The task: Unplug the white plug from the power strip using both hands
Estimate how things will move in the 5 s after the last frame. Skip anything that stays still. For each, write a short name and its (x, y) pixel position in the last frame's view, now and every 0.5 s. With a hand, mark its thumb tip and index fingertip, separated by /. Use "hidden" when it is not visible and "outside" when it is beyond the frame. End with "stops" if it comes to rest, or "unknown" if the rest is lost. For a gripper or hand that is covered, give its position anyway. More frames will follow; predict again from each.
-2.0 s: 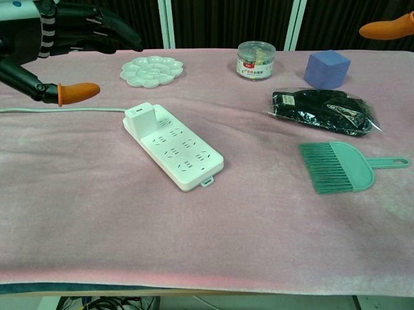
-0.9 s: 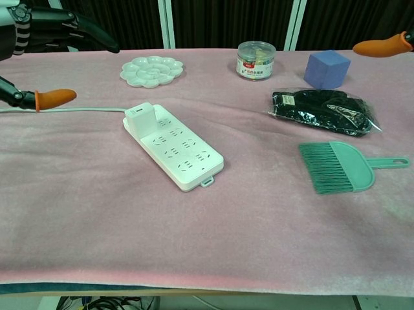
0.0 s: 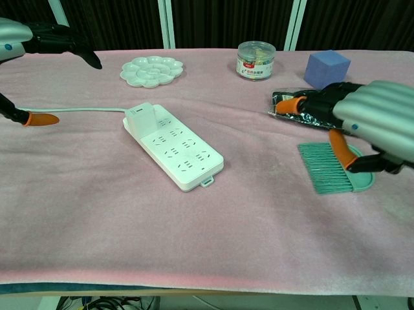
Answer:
white power strip: (173, 147) (173, 147) (173, 147) (173, 147) (173, 147) (174, 147) (175, 146) (178, 144) (180, 143) stops
left robot hand: (58, 119)/(100, 67) (66, 132)/(113, 79) (74, 136)/(117, 84) (90, 141)/(132, 90) (108, 144)/(150, 95) (119, 143)/(160, 99) (127, 144)/(165, 105) (135, 142)/(168, 110) (135, 140)/(165, 111) (135, 138)/(165, 110) (138, 137)/(166, 111)
right robot hand: (333, 132)/(278, 108) (256, 169)/(215, 143) (218, 172)/(186, 146) (199, 179)/(171, 154) (195, 189)/(167, 164) (195, 192)/(167, 166) (197, 190)/(169, 164) (202, 187)/(174, 161) (207, 186)/(179, 159) stops

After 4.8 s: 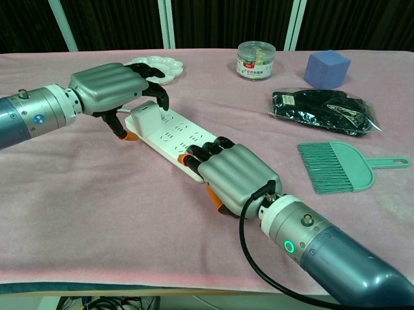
white plug adapter: (147, 119) (148, 119) (149, 120) (149, 120) (150, 120) (151, 119) (155, 114) (157, 112) (159, 108) (161, 99) (134, 74)
left robot hand: (137, 138)/(166, 109) (140, 137)/(165, 114) (143, 137)/(165, 118) (145, 138)/(166, 119) (145, 138)/(166, 119) (146, 138)/(167, 119) (148, 131)/(169, 112) (150, 129)/(172, 109) (151, 125)/(172, 99) (155, 118)/(171, 87) (128, 96)/(148, 64)
right robot hand: (208, 186)/(180, 159) (210, 186)/(181, 159) (212, 185)/(183, 159) (213, 185)/(184, 159) (214, 185)/(185, 158) (215, 185)/(186, 158) (216, 184)/(187, 157) (218, 183)/(189, 157) (219, 184)/(189, 157) (219, 186)/(189, 160) (223, 148)/(202, 137)

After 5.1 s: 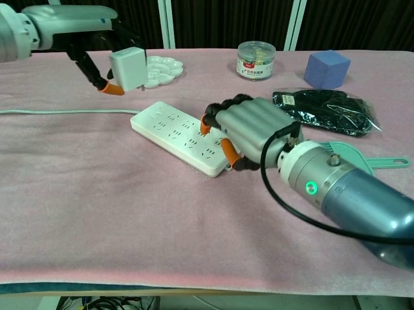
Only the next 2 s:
white plug adapter: (129, 68) (60, 105) (60, 145) (75, 190) (75, 190)
left robot hand: (123, 92)/(144, 59) (54, 129)/(80, 101) (51, 167)/(78, 137) (13, 144)/(53, 83) outside
right robot hand: (224, 141)/(204, 132) (303, 75)/(279, 64) (405, 68)/(380, 30) outside outside

